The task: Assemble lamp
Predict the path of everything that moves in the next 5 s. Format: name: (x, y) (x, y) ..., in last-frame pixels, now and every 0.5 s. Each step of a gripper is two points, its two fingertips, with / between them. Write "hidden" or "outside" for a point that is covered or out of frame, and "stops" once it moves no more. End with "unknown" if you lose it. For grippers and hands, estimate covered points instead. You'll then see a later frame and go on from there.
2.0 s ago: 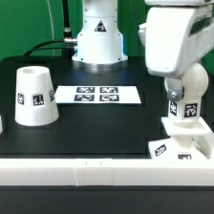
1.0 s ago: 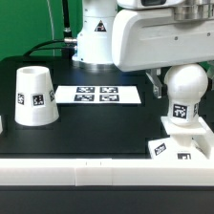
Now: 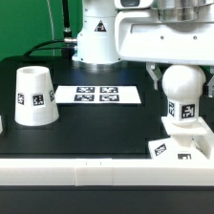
white lamp bulb: (184, 94) (186, 94) (188, 94) (188, 94) (188, 94) (188, 94) (188, 94) (188, 94) (188, 94) (186, 95) (183, 95)
gripper: (167, 90)/(205, 94) (172, 89)/(205, 96) (168, 89)/(211, 95) (164, 90)/(212, 85) (165, 94)/(209, 83) (182, 95)/(202, 83) (187, 96)/(192, 83) (197, 98)/(180, 85) (200, 99)/(175, 87) (196, 98)/(175, 88) (183, 99)/(178, 87)

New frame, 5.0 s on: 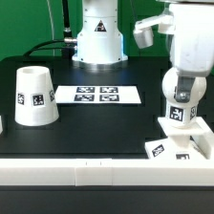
gripper: (183, 99)/(178, 87) (176, 98)/(185, 88) (170, 97)/(195, 90) (164, 93)/(204, 92) (164, 90)/(206, 94) (166, 89)/(204, 96) (164, 88)/(208, 96) (163, 91)/(212, 91) (165, 94)/(207, 88) (173, 96)/(197, 85) (185, 101)/(188, 87)

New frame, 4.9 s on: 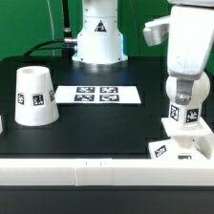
white lamp bulb: (187, 97) (187, 97) (187, 97) (185, 97) (182, 97) (181, 97) (182, 97) (182, 96) (183, 96) (184, 96) (185, 96)
white lamp base: (181, 145) (181, 145) (181, 145) (180, 145) (177, 145) (177, 145) (177, 145) (178, 145) (179, 144) stops
gripper: (183, 100)/(189, 87) (190, 102)/(184, 87) (195, 103)/(176, 87) (191, 102)/(175, 89) (179, 101)/(177, 88) (169, 100)/(185, 89) (165, 98)/(193, 90) (161, 96)/(200, 92) (163, 93)/(205, 94) (168, 91)/(209, 96) (168, 90)/(212, 97)

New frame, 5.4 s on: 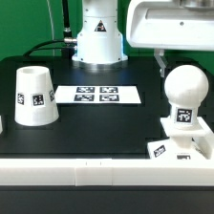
white conical lampshade: (36, 97) (36, 97) (36, 97) (36, 97) (36, 97) (36, 97) (36, 97) (36, 97) (37, 96) (38, 95) (59, 89)
gripper: (173, 77)/outside (162, 71)/(211, 71) (159, 71)/(208, 71) (93, 56)/(135, 54) (72, 57)/(113, 53) (63, 57)/(101, 54) (37, 62)/(73, 58) (35, 75)/(71, 71) (41, 78)/(64, 75) (51, 76)/(54, 76) (60, 74)/(63, 74)

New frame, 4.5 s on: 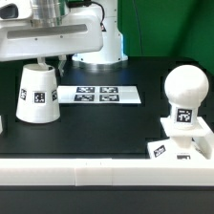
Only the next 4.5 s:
white lamp base: (180, 145) (180, 145) (180, 145) (180, 145) (180, 145) (180, 145) (180, 145) (177, 145) (172, 143) (167, 142)
white conical lampshade: (38, 95) (59, 89) (87, 66) (101, 54) (108, 48) (129, 28) (170, 28) (186, 47) (179, 69) (172, 90)
gripper: (51, 76)/(54, 76) (60, 74)/(63, 74) (106, 49)/(109, 48) (116, 31)/(118, 30) (117, 30)/(119, 30) outside outside outside outside (208, 63)/(212, 63)

